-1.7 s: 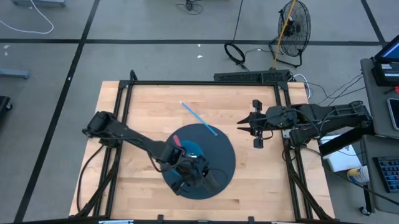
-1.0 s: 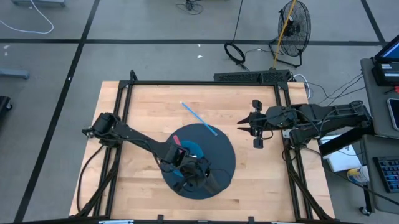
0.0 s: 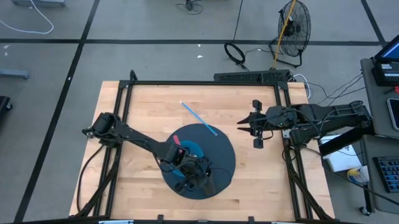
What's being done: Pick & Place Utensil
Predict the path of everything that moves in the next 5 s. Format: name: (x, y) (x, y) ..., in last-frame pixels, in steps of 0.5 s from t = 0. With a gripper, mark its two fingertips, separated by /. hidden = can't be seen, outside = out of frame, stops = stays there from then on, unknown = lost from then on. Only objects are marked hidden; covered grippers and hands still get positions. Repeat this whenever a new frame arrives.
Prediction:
robot's left gripper: (205, 181)/(201, 185) (206, 183)/(202, 187) (206, 182)/(203, 185) (205, 184)/(202, 187) (206, 183)/(202, 187) (198, 160)/(195, 165) (174, 142)/(173, 147) (163, 135)/(163, 140) stops
robot's right gripper: (237, 128)/(237, 123) (237, 128)/(237, 124) (237, 128)/(237, 124) (237, 128)/(237, 123) (237, 128)/(237, 124) (232, 138)/(232, 133) (219, 164)/(217, 160) (210, 172)/(209, 168) (209, 185)/(207, 179) (209, 181)/(207, 175) (209, 185)/(207, 178)

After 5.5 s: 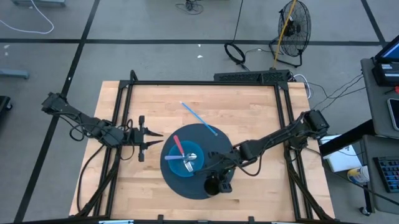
dark cup: (211, 188) (213, 189) (215, 174) (215, 158) stops
robot's right gripper: (208, 183)/(207, 180) (208, 181)/(208, 181) (213, 163)/(213, 163) (214, 147)/(214, 147) (215, 147)/(215, 147) (214, 149)/(214, 149) (213, 152)/(212, 149) (212, 150)/(212, 145) (213, 117)/(214, 113) (200, 105)/(201, 101) (192, 104)/(193, 100)

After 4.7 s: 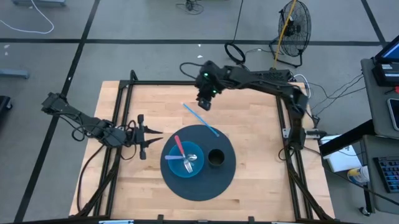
blue straw: (201, 119) (201, 119) (201, 119) (201, 119) (201, 119) (204, 119) (203, 118) (207, 113) (207, 105) (218, 112) (229, 119)
robot's right gripper: (196, 100)/(197, 97) (194, 108)/(195, 105) (199, 114)/(200, 111) (196, 118)/(199, 112) (201, 121)/(203, 116) (203, 120)/(204, 116) (205, 119)/(205, 119) (207, 114)/(207, 114) (206, 104)/(206, 104) (218, 109)/(218, 109) (229, 121)/(229, 121)

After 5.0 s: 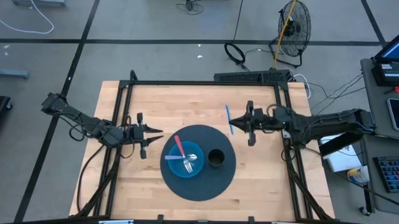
blue straw: (229, 119) (226, 131) (222, 142) (218, 148) (215, 148) (214, 149) (213, 149) (210, 147) stops
robot's left gripper: (163, 131)/(164, 136) (163, 131)/(164, 135) (163, 131)/(164, 135) (166, 133)/(166, 137) (166, 133)/(166, 137) (166, 133)/(166, 137) (166, 133)/(166, 137) (166, 133)/(166, 138) (165, 130)/(166, 134) (159, 113)/(161, 117) (153, 112)/(154, 116)
robot's right gripper: (229, 121)/(229, 121) (230, 135)/(230, 135) (221, 146)/(221, 146) (217, 149)/(217, 149) (216, 151)/(216, 151) (216, 152)/(215, 151) (215, 154)/(215, 151) (217, 153)/(216, 149) (223, 146)/(223, 141) (237, 130)/(238, 126) (240, 127)/(241, 123)

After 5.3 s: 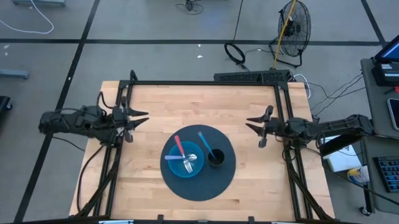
robot's left gripper: (150, 114)/(150, 118) (150, 114)/(150, 118) (153, 117)/(153, 121) (155, 121)/(155, 124) stops
robot's right gripper: (245, 123)/(246, 119) (247, 127)/(247, 123) (245, 130)/(246, 127) (246, 132)/(246, 129) (249, 128)/(250, 125) (251, 126)/(252, 123) (250, 128)/(251, 124) (251, 126)/(252, 123) stops

